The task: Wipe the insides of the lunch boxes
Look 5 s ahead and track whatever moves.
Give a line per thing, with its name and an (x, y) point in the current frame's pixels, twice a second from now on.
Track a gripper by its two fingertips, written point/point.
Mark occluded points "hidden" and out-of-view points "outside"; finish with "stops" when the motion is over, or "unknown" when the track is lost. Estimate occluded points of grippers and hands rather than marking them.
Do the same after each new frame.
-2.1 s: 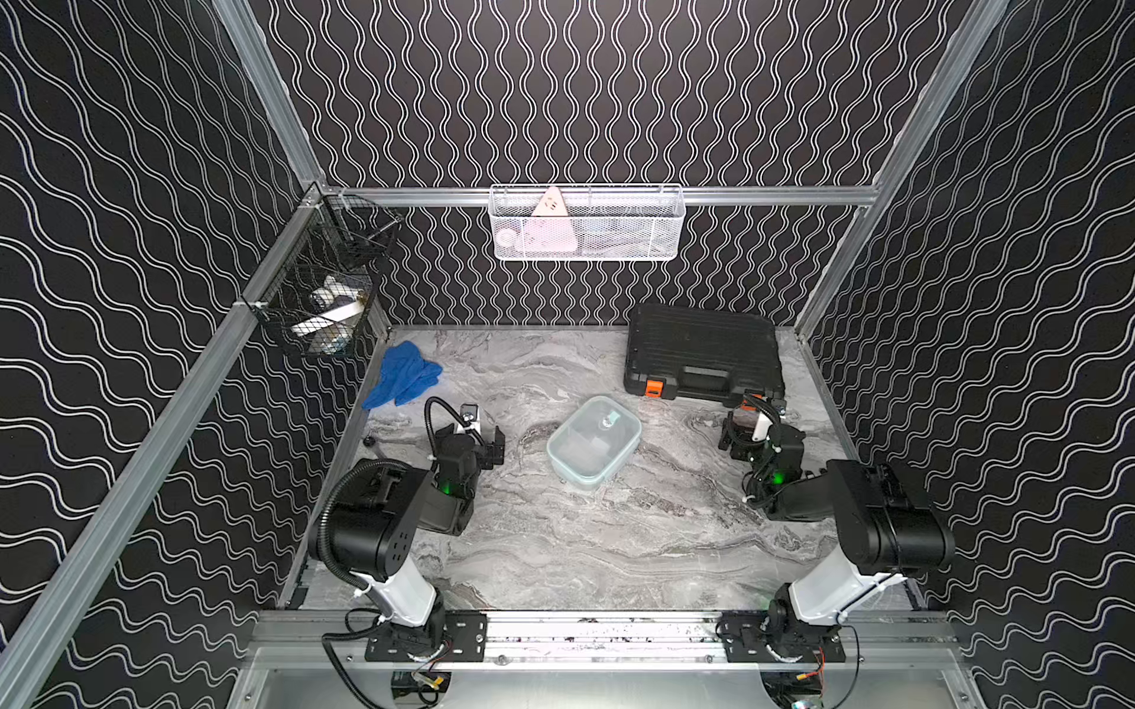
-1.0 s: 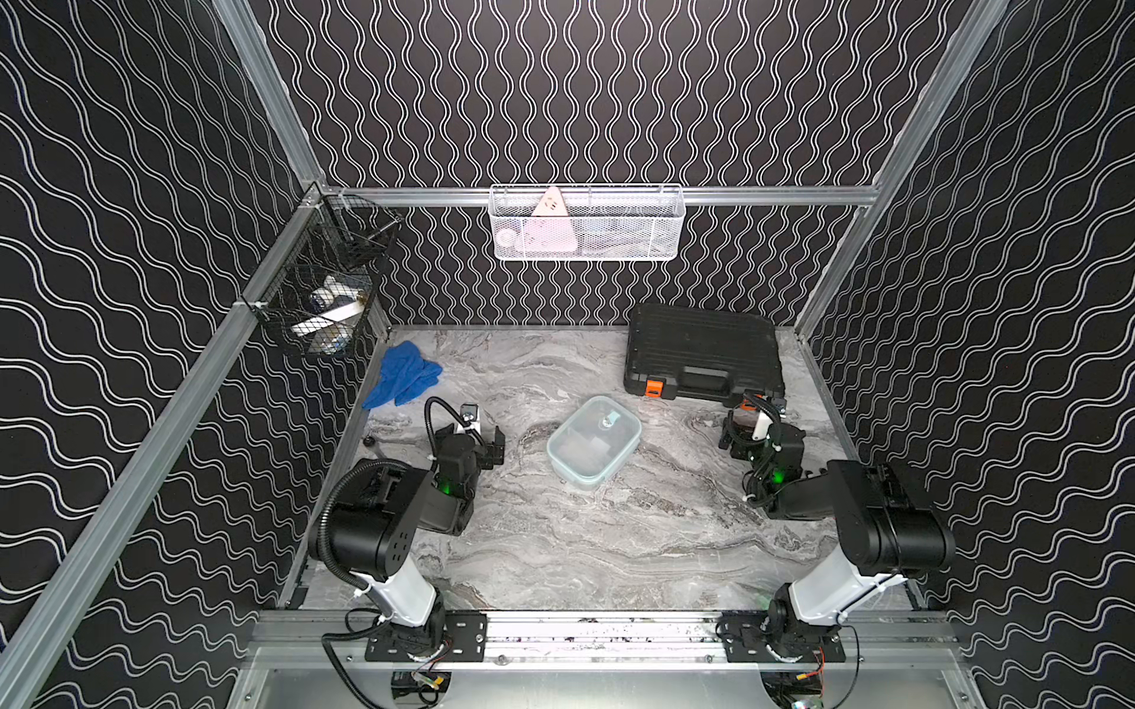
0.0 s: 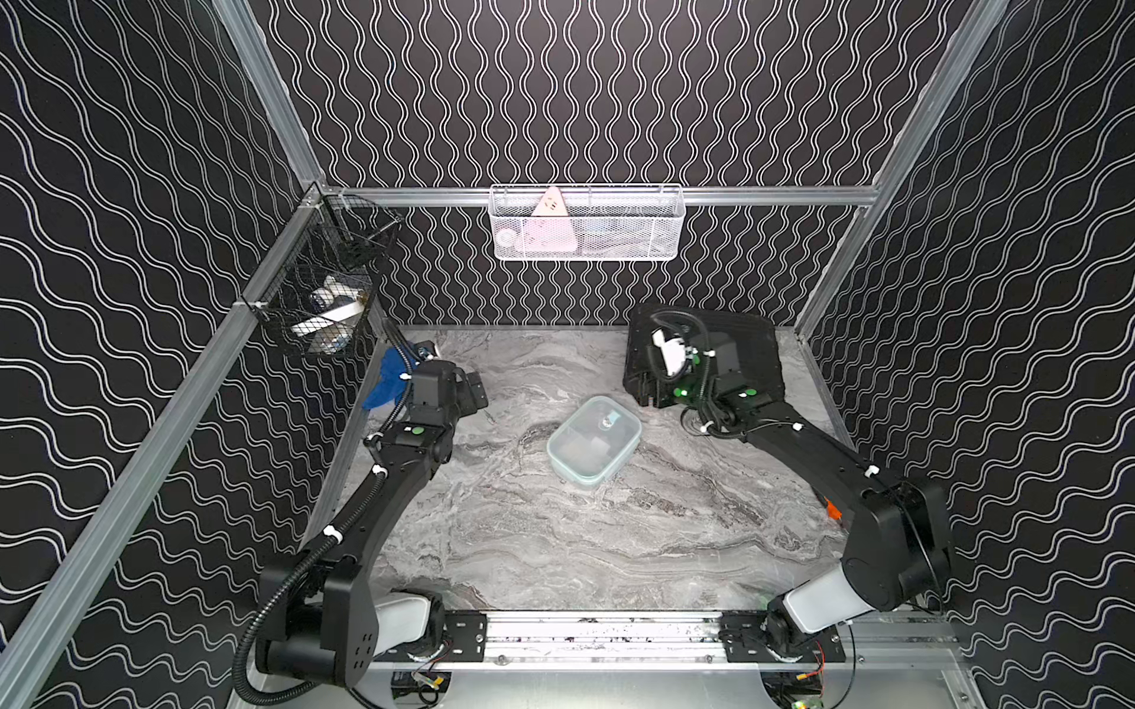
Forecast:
blue cloth: (403, 376) (403, 376) (403, 376) (403, 376) (402, 373) (401, 365) (402, 368) (462, 404) (491, 411) stops
robot's left gripper: (429, 392)/(474, 379) (402, 409)/(439, 384) (404, 409)/(438, 383) (392, 396)/(427, 372) (389, 378)/(421, 361) (417, 375)/(446, 366) (427, 378)/(432, 377) (490, 393)/(493, 392) (513, 422)/(537, 418) (528, 440)/(564, 434) (550, 458)/(586, 451)
robot's right gripper: (624, 382)/(652, 376) (566, 427)/(594, 406) (607, 428)/(640, 412) (618, 428)/(649, 424) (631, 425)/(662, 423) (636, 424)/(668, 423) (638, 422)/(670, 421) (645, 426)/(677, 425) (643, 435)/(673, 438) (637, 427)/(665, 434) (629, 421)/(649, 429)

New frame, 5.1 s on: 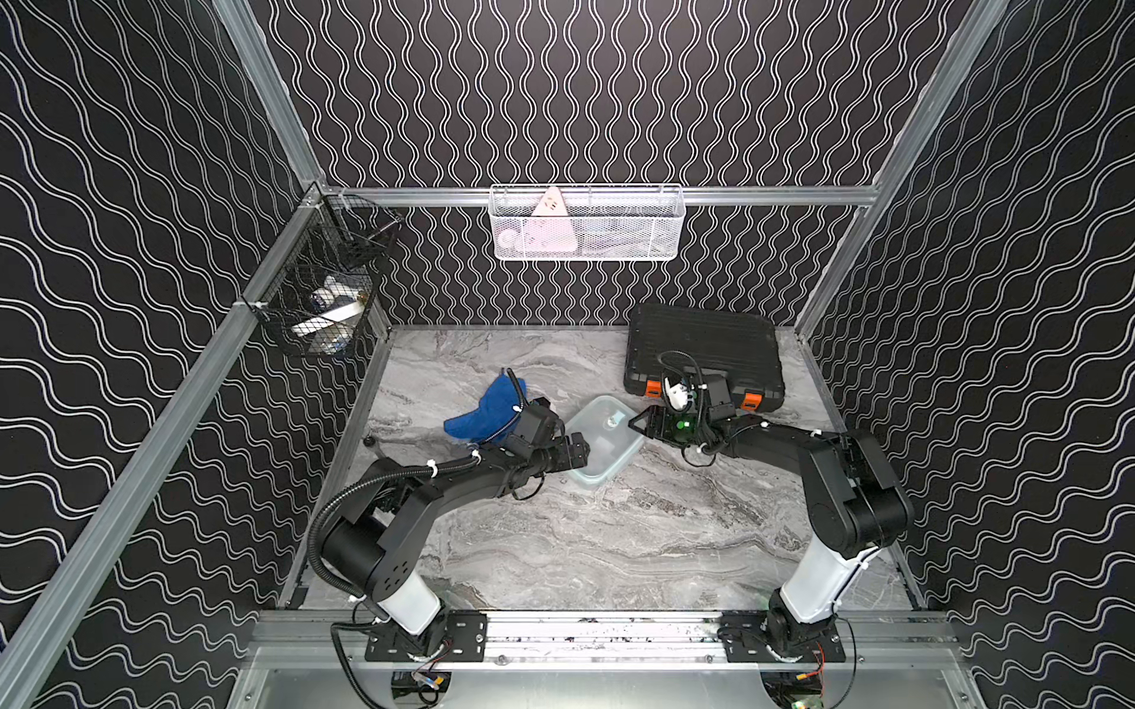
clear lunch box: (599, 445) (609, 437) (616, 434) (617, 435) (620, 439) (622, 443) (628, 440) (633, 438) (634, 438) (641, 437) (645, 437)
clear lid with mint rim: (599, 438) (609, 430) (616, 427) (617, 428) (620, 432) (622, 436) (628, 433) (633, 431) (634, 431) (641, 430) (645, 430)
robot's left gripper: (553, 456)/(588, 450) (564, 439)/(599, 434) (563, 440)/(598, 437) (570, 438)/(603, 436) (576, 427)/(609, 425) (539, 423)/(577, 419) (561, 467)/(590, 454) (571, 463)/(596, 447) (592, 453)/(609, 439) (598, 442)/(606, 435) (594, 441)/(597, 439)
robot's right gripper: (629, 424)/(648, 431) (637, 433)/(657, 440) (650, 409)/(672, 418) (641, 416)/(655, 422) (650, 448)/(666, 456) (662, 421)/(686, 431) (624, 426)/(648, 425) (627, 426)/(650, 426) (627, 426)/(650, 426) (632, 427)/(653, 428) (637, 424)/(657, 426)

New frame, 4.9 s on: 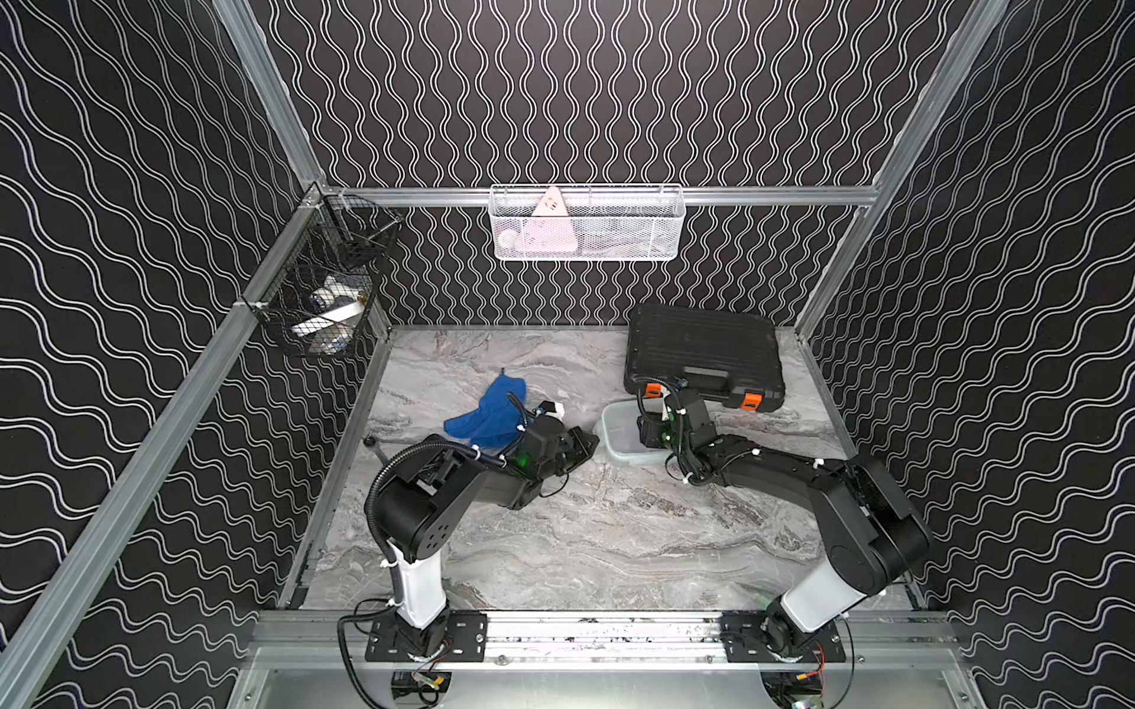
clear lunch box: (645, 436) (643, 440) (642, 443) (639, 442) (630, 443) (619, 447) (619, 447) (619, 447) (610, 445) (605, 447) (600, 449)
clear lid with mint rim: (645, 429) (643, 433) (642, 436) (639, 435) (630, 436) (619, 440) (619, 440) (619, 440) (610, 438) (605, 440) (600, 442)
robot's left gripper: (596, 440)/(599, 439) (584, 445)/(600, 435) (578, 415)/(605, 407) (598, 421)/(626, 422) (581, 435)/(610, 438) (577, 410)/(611, 415) (611, 432)/(642, 443) (615, 434)/(646, 451) (622, 431)/(651, 448) (616, 430)/(648, 448) (563, 391)/(598, 398)
robot's right gripper: (637, 424)/(657, 426) (629, 427)/(652, 429) (671, 418)/(698, 426) (669, 437)/(693, 450) (648, 434)/(668, 446) (656, 427)/(675, 442) (656, 428)/(668, 447) (653, 428)/(659, 444) (654, 427)/(656, 434) (656, 423)/(659, 439) (643, 452)/(649, 467)

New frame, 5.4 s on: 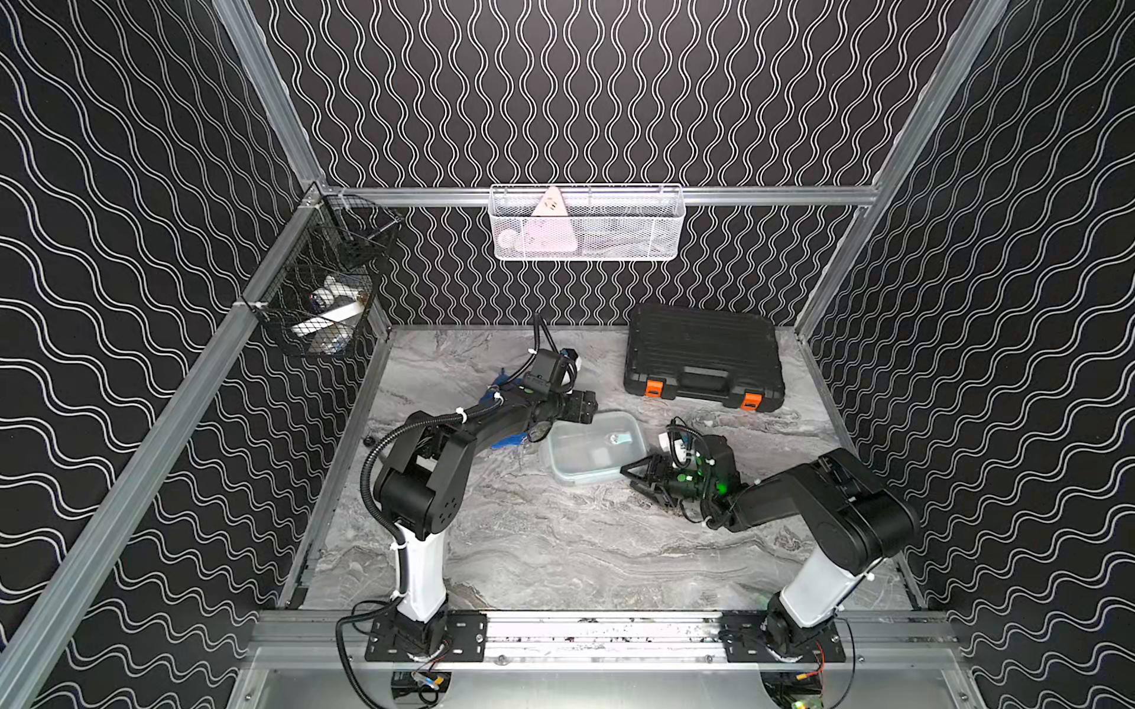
clear lunch box: (596, 450) (609, 449) (614, 448) (615, 447) (614, 448) (612, 448) (623, 447) (610, 447) (615, 450) (627, 447) (632, 447)
clear lid with mint rim: (596, 443) (609, 442) (614, 441) (615, 440) (614, 442) (612, 442) (619, 430) (601, 432) (600, 430) (609, 429) (650, 439)
robot's left gripper: (566, 403)/(597, 407) (578, 428)/(607, 433) (582, 427)/(615, 435) (590, 424)/(622, 434) (590, 419)/(623, 429) (571, 422)/(605, 429) (564, 425)/(597, 426) (557, 424)/(589, 421) (562, 426)/(591, 419) (564, 430)/(589, 419) (549, 426)/(575, 414)
robot's right gripper: (622, 470)/(630, 483) (632, 450)/(638, 464) (646, 445)/(647, 459) (647, 444)/(648, 455) (647, 447)/(647, 454) (653, 446)/(653, 449) (654, 417)/(654, 418) (629, 418)/(630, 420) (625, 403)/(627, 404) (598, 397)/(600, 398) (593, 397)/(594, 398)

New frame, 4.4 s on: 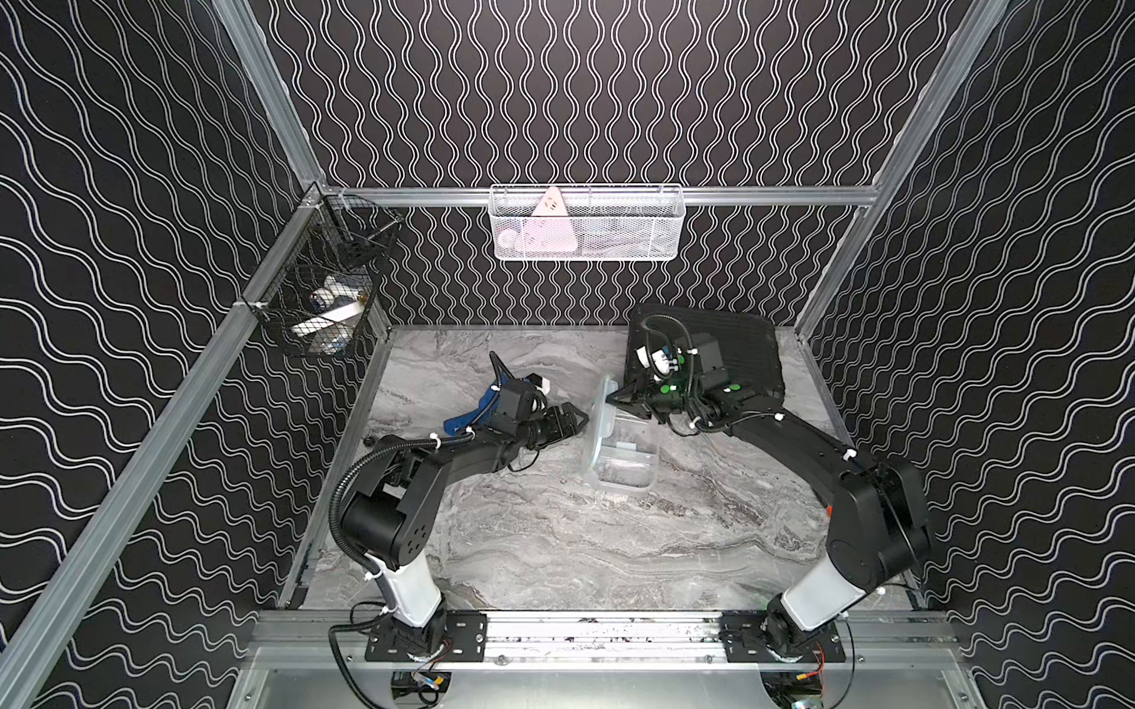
blue cloth: (491, 411) (491, 411) (491, 411) (491, 411) (495, 413) (498, 415) (505, 415) (565, 400) (613, 406) (635, 411) (642, 415)
clear lid with mint rim: (601, 427) (642, 437) (683, 446) (724, 456) (729, 472) (732, 482) stops
robot's left gripper: (562, 430)/(588, 418) (554, 426)/(579, 414) (526, 420)/(559, 411) (508, 424)/(545, 417) (501, 418)/(540, 412) (482, 416)/(519, 407) (507, 421)/(515, 419) (565, 396)/(568, 396) (615, 406)/(617, 407) (630, 407)/(633, 408) (625, 404)/(640, 412)
robot's right gripper: (607, 399)/(608, 400) (589, 400)/(590, 401) (679, 373)/(681, 374) (714, 418)/(717, 419) (697, 457)/(704, 458) (670, 431)/(699, 436) (665, 427)/(693, 432) (646, 419)/(672, 425) (636, 410)/(657, 418) (631, 399)/(645, 409) (641, 395)/(642, 396)

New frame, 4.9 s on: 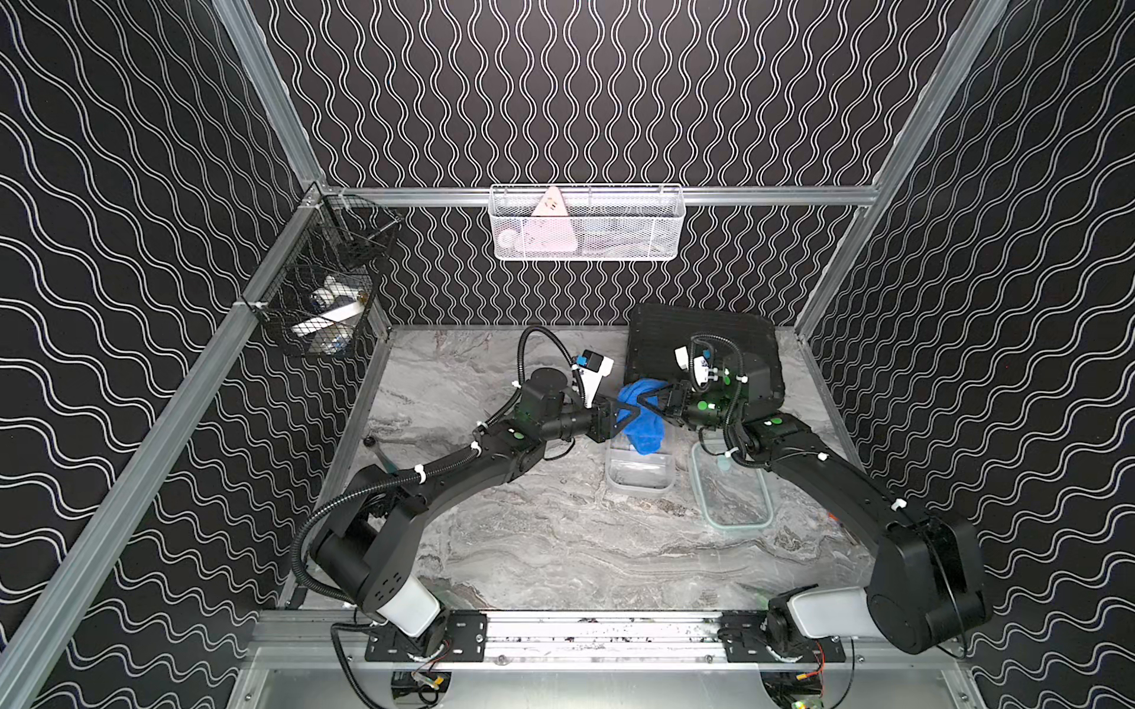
blue cloth: (642, 413) (642, 422) (643, 439) (640, 451) (637, 461) (633, 464) (645, 461) (652, 461) (645, 466) (629, 460) (619, 455)
clear lunch box: (640, 448) (640, 448) (640, 448) (640, 454) (641, 464) (642, 471) (645, 473) (642, 470) (630, 470) stops
robot's left gripper: (629, 406)/(639, 412) (603, 414)/(627, 423) (603, 450)/(622, 458) (603, 472)/(621, 481) (601, 476)/(609, 480) (600, 475)/(604, 476) (603, 474)/(606, 476) (597, 459)/(601, 460) (589, 457)/(593, 459) (582, 462)/(586, 464) (587, 469)/(590, 471)
robot's right gripper: (638, 398)/(640, 399) (644, 405)/(646, 406) (643, 425)/(644, 426) (646, 446)/(647, 446) (640, 464)/(642, 464) (624, 469)/(626, 469) (646, 448)/(648, 448) (658, 457)/(660, 456) (640, 479)/(642, 479) (618, 471)/(620, 471) (612, 452)/(613, 452)

